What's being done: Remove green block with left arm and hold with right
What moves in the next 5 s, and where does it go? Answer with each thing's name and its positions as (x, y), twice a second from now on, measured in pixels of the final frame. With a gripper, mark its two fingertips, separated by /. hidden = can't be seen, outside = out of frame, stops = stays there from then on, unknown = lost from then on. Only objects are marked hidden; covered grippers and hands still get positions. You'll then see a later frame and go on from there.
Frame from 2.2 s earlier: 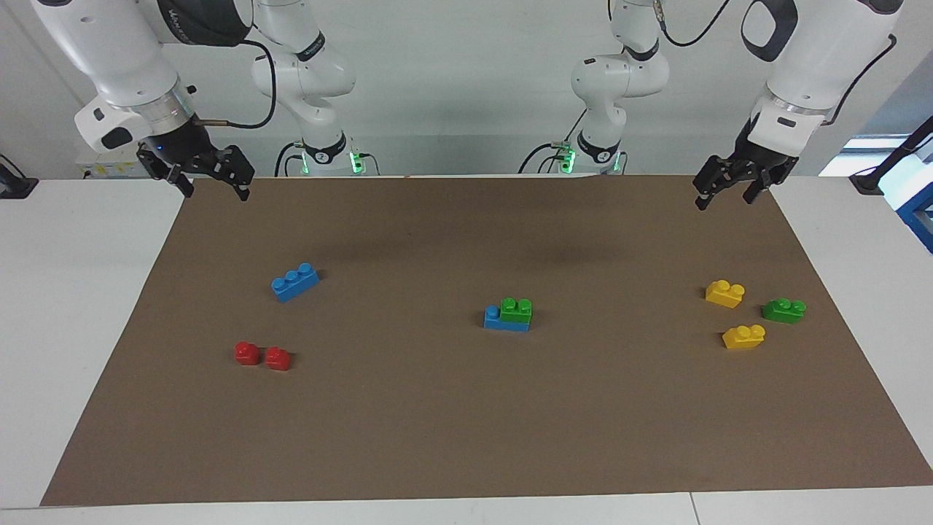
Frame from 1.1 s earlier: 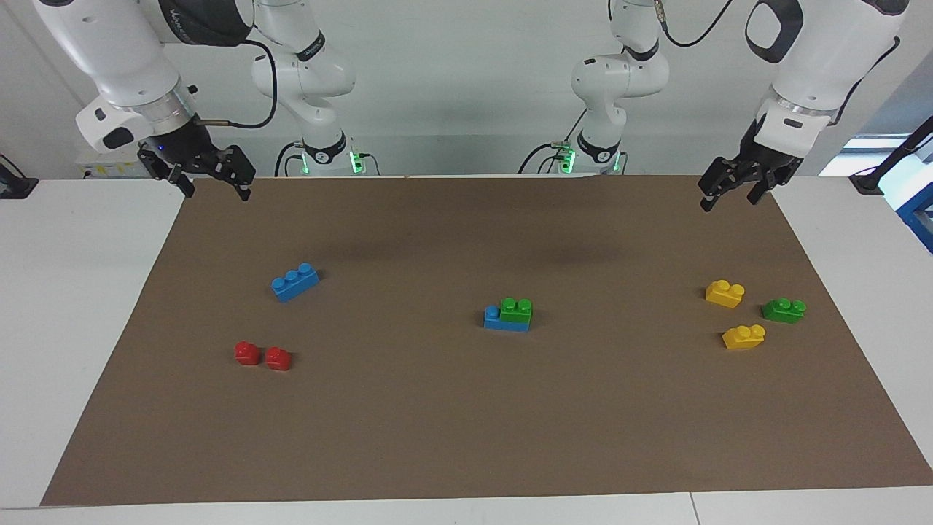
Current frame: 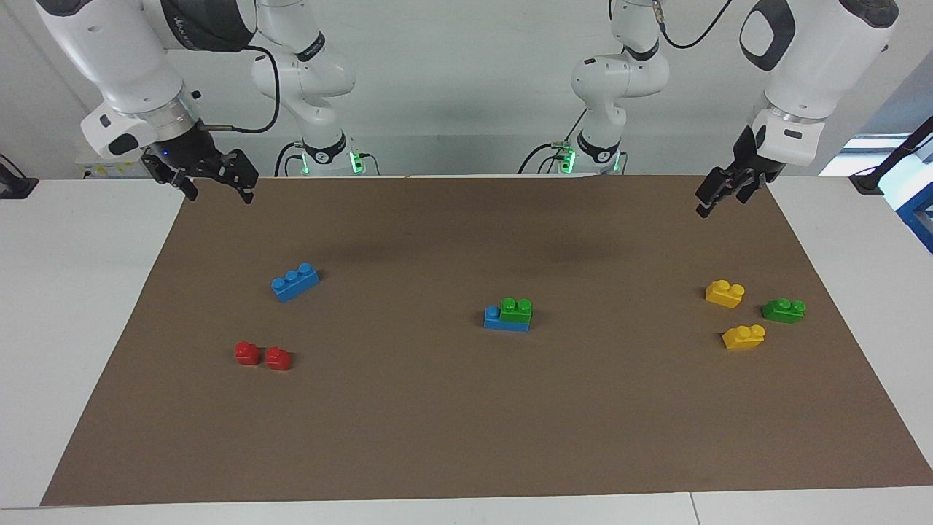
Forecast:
robot's left gripper: (706, 213)/(743, 199) (690, 218)/(719, 197) (674, 230)/(689, 201) (649, 236)/(650, 203) (615, 241)/(609, 207) (585, 258)/(575, 224) (577, 269)/(565, 235) (564, 279)/(550, 245) (546, 295)/(530, 260) (530, 306)/(517, 271) (531, 309)/(517, 274)
robot's right gripper: (196, 196)/(247, 199) (233, 208)/(281, 216) (306, 207)/(340, 232) (339, 219)/(366, 250) (364, 247)/(385, 279) (411, 252)/(422, 288) (437, 269)/(442, 308) (448, 283)/(449, 323) (456, 290)/(456, 327) (461, 285)/(461, 320) (477, 283)/(477, 317)

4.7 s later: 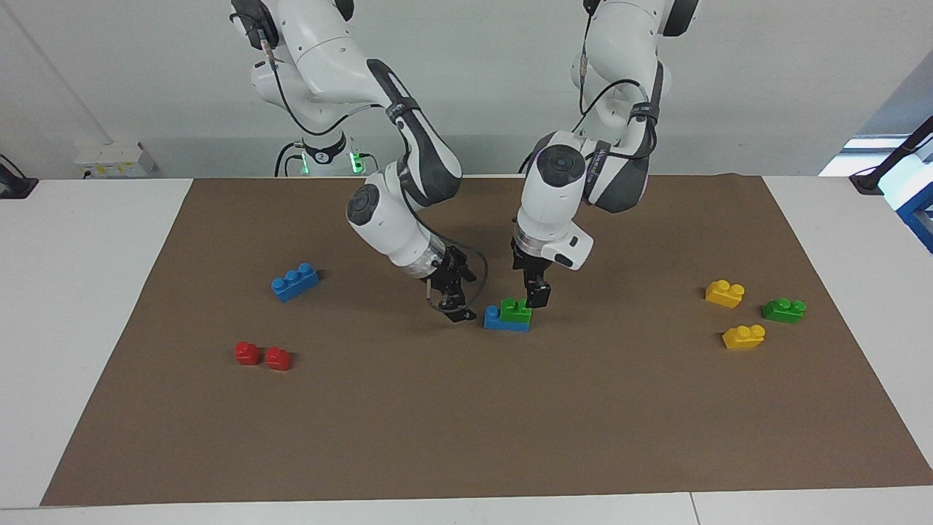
robot's left gripper: (531, 307)/(518, 271) (531, 310)/(517, 275) (531, 316)/(517, 281) (531, 318)/(517, 283) (531, 319)/(517, 284) (531, 321)/(517, 287) (530, 323)/(516, 288) (528, 325)/(515, 290) (524, 325)/(514, 299) (522, 320)/(517, 306) (529, 311)/(524, 297)
robot's right gripper: (473, 282)/(473, 317) (478, 287)/(477, 321) (489, 290)/(488, 323) (491, 294)/(490, 327) (494, 301)/(493, 332) (493, 310)/(492, 331) stops

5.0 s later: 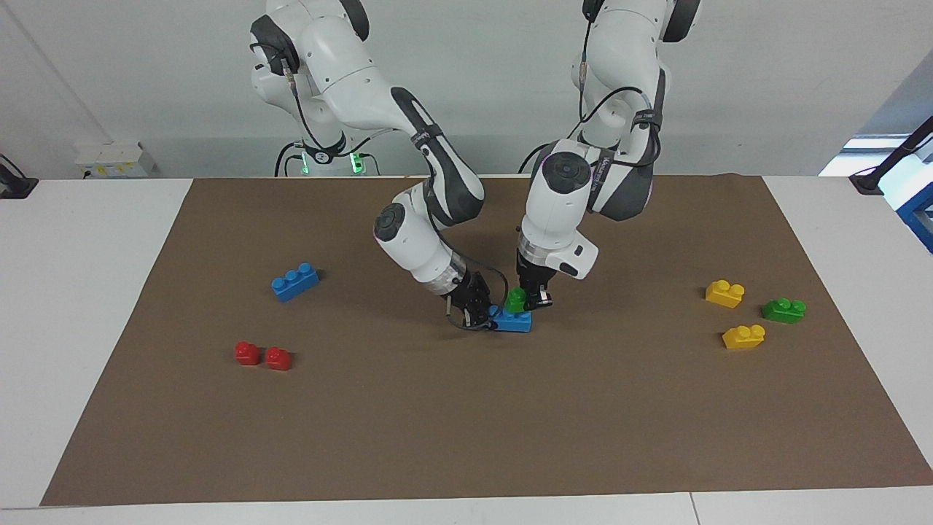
green block: (519, 300) (556, 267) (609, 245) (670, 243) (687, 259) (687, 283) (684, 298) (681, 306) (680, 315) (682, 319) (682, 322)
long blue block: (509, 319) (491, 317) (455, 305) (368, 297) (324, 301) (320, 306) stops
robot's left gripper: (530, 309)/(525, 296) (553, 279)/(548, 265) (641, 251)/(639, 237) (688, 253)/(691, 240) (694, 272)/(699, 260) (692, 291)/(696, 281) (686, 313)/(691, 302) (686, 320)/(690, 309) (687, 327)/(689, 316) (689, 330)/(692, 319) (689, 335)/(693, 319)
robot's right gripper: (495, 316)/(494, 328) (484, 318)/(483, 331) (422, 299)/(424, 313) (336, 298)/(338, 311) (305, 306)/(307, 317) (308, 308)/(311, 319) (308, 310)/(311, 322) (304, 308)/(310, 333) (297, 304)/(303, 335) (264, 270)/(272, 298) (252, 244)/(286, 255)

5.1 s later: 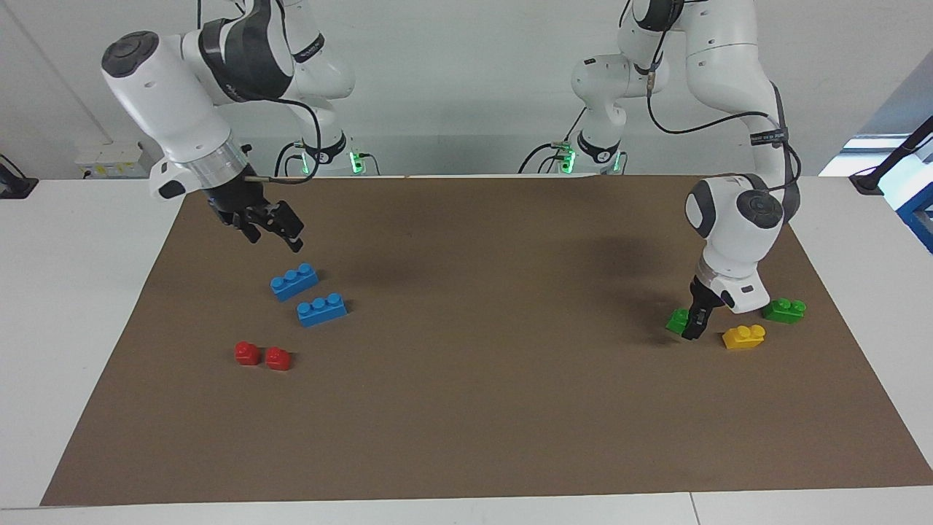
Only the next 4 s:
robot's left gripper: (689, 337)/(694, 316) (695, 339)/(704, 309) (717, 320)/(734, 290) (725, 296)/(754, 272) (725, 226)/(767, 209) (712, 180)/(756, 169) (700, 181)/(742, 172) (704, 196)/(745, 187) (703, 196)/(746, 188)
robot's right gripper: (257, 240)/(295, 249) (231, 235)/(284, 234) (223, 222)/(280, 218) (198, 228)/(255, 227) (192, 231)/(247, 231) (200, 231)/(254, 230) stops

